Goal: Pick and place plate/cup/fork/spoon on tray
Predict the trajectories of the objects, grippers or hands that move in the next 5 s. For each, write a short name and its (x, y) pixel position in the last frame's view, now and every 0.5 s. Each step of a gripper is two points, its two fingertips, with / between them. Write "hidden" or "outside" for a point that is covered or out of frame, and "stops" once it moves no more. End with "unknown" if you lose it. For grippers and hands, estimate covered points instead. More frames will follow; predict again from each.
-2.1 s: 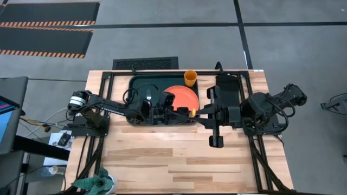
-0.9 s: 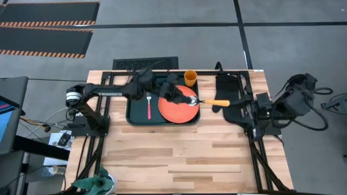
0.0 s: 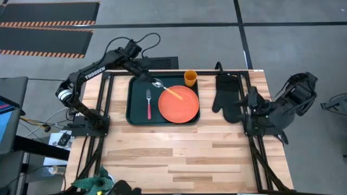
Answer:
spoon with orange handle: (166, 89) (155, 87) (143, 88) (137, 98) (138, 107) (136, 111) (141, 109) (139, 106) (141, 111) stops
robot's left gripper: (155, 82)/(155, 82) (146, 76)/(146, 76) (137, 76)/(137, 76) (135, 84)/(135, 84) (136, 92)/(136, 92) (135, 97)/(135, 97) (139, 95)/(139, 95) (137, 90)/(137, 92) (139, 90)/(139, 92) (156, 70)/(156, 72) (147, 85)/(145, 87)
robot's right gripper: (229, 115)/(231, 105) (226, 101)/(230, 92) (224, 99)/(229, 91) (223, 100)/(228, 92) (223, 101)/(228, 92) (223, 101)/(228, 92) (223, 101)/(228, 92) (223, 101)/(228, 92) (223, 101)/(228, 92) (232, 79)/(237, 69) (241, 82)/(244, 75)

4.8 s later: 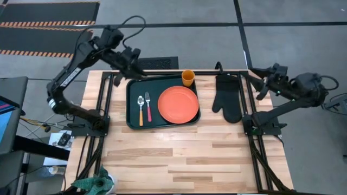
robot's left gripper: (146, 75)/(145, 78) (157, 94)/(156, 96) (132, 96)/(131, 99) (132, 102)/(132, 104) (135, 104)/(135, 106) stops
robot's right gripper: (244, 76)/(248, 69) (235, 89)/(237, 83) (233, 91)/(235, 86) (227, 97)/(229, 92) (221, 103)/(224, 98) (219, 105)/(222, 100) stops

